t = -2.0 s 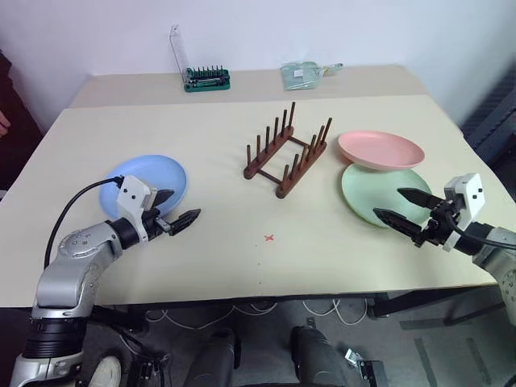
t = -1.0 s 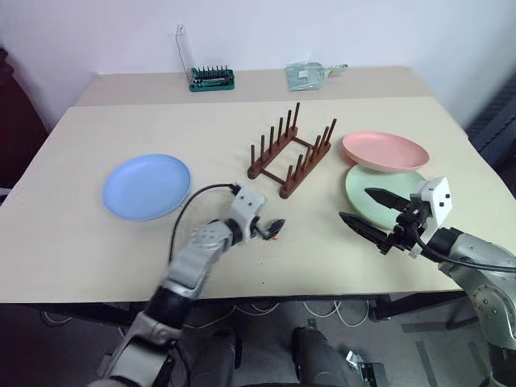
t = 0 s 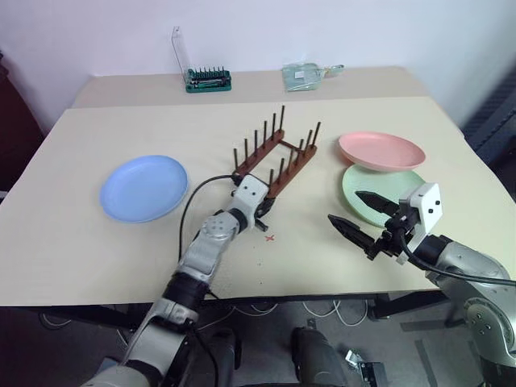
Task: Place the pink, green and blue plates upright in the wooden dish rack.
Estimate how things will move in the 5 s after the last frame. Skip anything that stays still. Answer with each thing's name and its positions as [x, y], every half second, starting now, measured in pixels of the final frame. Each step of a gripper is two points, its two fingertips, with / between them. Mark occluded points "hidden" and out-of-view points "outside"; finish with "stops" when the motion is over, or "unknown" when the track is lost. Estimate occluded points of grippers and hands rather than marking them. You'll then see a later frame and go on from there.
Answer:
wooden dish rack: [275, 160] [286, 175] [296, 191] [298, 194] [298, 194] [294, 183] [293, 175] stops
pink plate: [382, 151] [382, 151] [382, 151] [382, 151] [382, 151] [382, 151] [382, 151] [382, 151] [382, 150] [383, 149] [387, 133]
left gripper: [264, 189]/[274, 198] [259, 195]/[269, 214] [254, 200]/[263, 231] [235, 220]/[245, 244] [255, 232]/[259, 241] [256, 219]/[260, 225] [249, 206]/[253, 211] [247, 203]/[252, 208] [256, 212]/[260, 217] [268, 220]/[272, 225] [273, 222]/[277, 229]
right gripper: [327, 214]/[355, 192] [330, 220]/[357, 197] [333, 225]/[359, 203] [339, 233]/[355, 218] [332, 226]/[338, 221] [329, 210]/[333, 206] [326, 205]/[330, 202] [326, 206]/[330, 203] [342, 199]/[345, 194] [364, 182]/[367, 176] [377, 158]/[380, 154]

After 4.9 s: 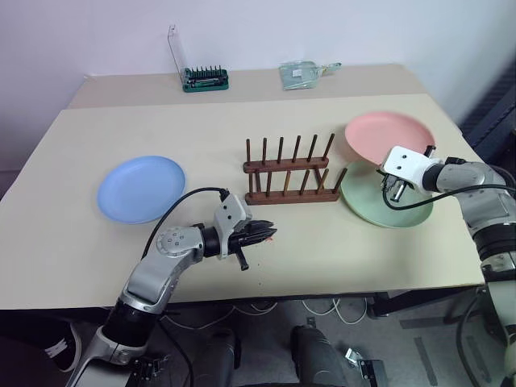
pink plate: [390, 139] [374, 107] [357, 74] [353, 110] [341, 146] stops
green plate: [389, 193] [389, 193] [389, 193] [389, 193] [389, 193] [389, 193] [389, 193] [413, 164] [378, 44] [335, 61] [317, 104]
left gripper: [273, 223]/[277, 230] [271, 219]/[275, 225] [268, 214]/[272, 220] [268, 214]/[271, 220] [268, 214]/[271, 220] [269, 214]/[273, 219] [277, 212]/[281, 218] stops
right gripper: [378, 168]/[381, 164] [372, 120]/[375, 117] [366, 73]/[370, 71] [359, 104]/[363, 103] [349, 120]/[354, 119] [403, 148]/[433, 133] [365, 222]/[382, 200] [390, 192]/[395, 183] [364, 62]/[370, 59] [331, 59]/[336, 56] [314, 90]/[319, 88]

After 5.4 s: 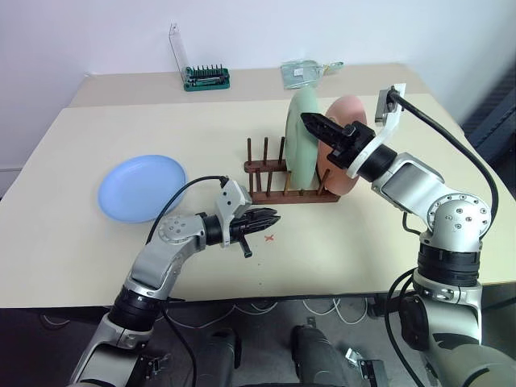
blue plate: [143, 188] [143, 188] [143, 188] [143, 188] [145, 186] [160, 149] [198, 95] [226, 65] [227, 71] [216, 55] [239, 34]
left gripper: [277, 210]/[281, 217] [278, 210]/[281, 216] [221, 146]/[248, 165] [137, 173]/[163, 181] [115, 190]/[129, 192] [123, 155]/[129, 156] [146, 96]/[152, 94] [168, 61]/[173, 58] [159, 56]/[173, 53] [28, 48]/[67, 44] [133, 122]/[166, 125]
right gripper: [300, 114]/[305, 113] [300, 112]/[324, 104] [295, 134]/[326, 88] [286, 142]/[312, 96] [282, 145]/[305, 100] [280, 148]/[302, 100] [257, 157]/[266, 110] [236, 152]/[233, 122] [235, 132]/[233, 127] [222, 122]/[220, 116] [230, 62]/[239, 56]

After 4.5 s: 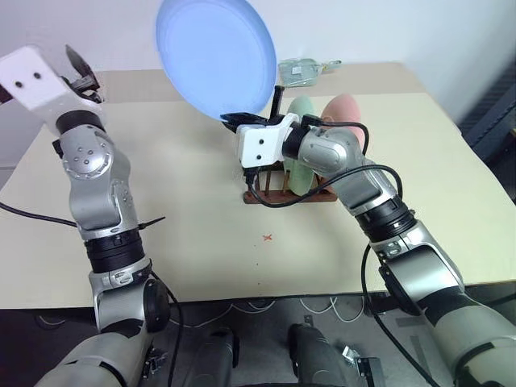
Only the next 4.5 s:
blue plate: [216, 55] [239, 34] [248, 82] [249, 97] [246, 104] [250, 124] [252, 144] [252, 148] [261, 147] [261, 147]
left gripper: [28, 48]/[67, 44] [133, 122]/[166, 125] [184, 149]/[209, 162] [205, 171]/[226, 189] [215, 190]/[233, 210] [215, 194]/[233, 215] [216, 194]/[234, 215] [218, 194]/[236, 215] [217, 196]/[235, 216] [207, 199]/[226, 217]
right gripper: [222, 122]/[220, 116] [230, 62]/[239, 56] [241, 88]/[247, 86] [243, 97]/[248, 96] [240, 103]/[245, 101] [243, 118]/[248, 117] [237, 124]/[250, 121] [239, 131]/[263, 117] [342, 128]/[371, 99] [388, 182]/[415, 158]

